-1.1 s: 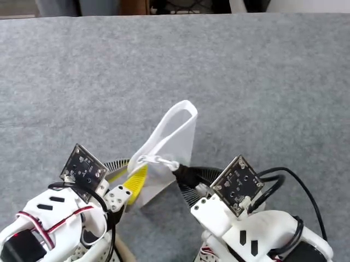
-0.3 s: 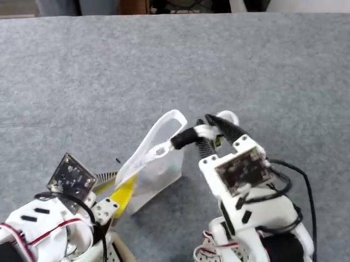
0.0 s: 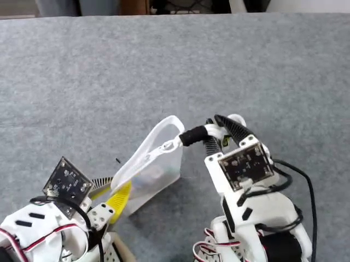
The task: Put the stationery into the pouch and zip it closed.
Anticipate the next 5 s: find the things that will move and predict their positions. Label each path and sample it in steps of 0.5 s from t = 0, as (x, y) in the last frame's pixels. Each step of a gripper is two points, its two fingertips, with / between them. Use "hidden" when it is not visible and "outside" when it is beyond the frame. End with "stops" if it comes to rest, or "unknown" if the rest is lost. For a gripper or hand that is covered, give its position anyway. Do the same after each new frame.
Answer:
white mesh zipper pouch: (149, 166) (152, 166) (159, 169) (150, 160) (150, 139) (146, 143) (119, 147) (114, 147) stops
left gripper: (131, 182)/(123, 178) (129, 183)/(122, 179) (133, 182)/(126, 178) (127, 174)/(120, 170) (145, 138)/(130, 134) (190, 165)/(143, 153) (201, 165)/(145, 154) (158, 164)/(108, 154) (108, 162)/(85, 158) (90, 166)/(81, 165) (78, 172)/(72, 172)
right gripper: (209, 119)/(215, 115) (240, 106)/(247, 104) (279, 97)/(288, 96) (272, 109)/(285, 109) (256, 119)/(295, 119) (239, 127)/(276, 127) (228, 131)/(262, 131) (224, 136)/(236, 136) (223, 143)/(229, 143) (225, 155)/(231, 155) (225, 170)/(231, 170)

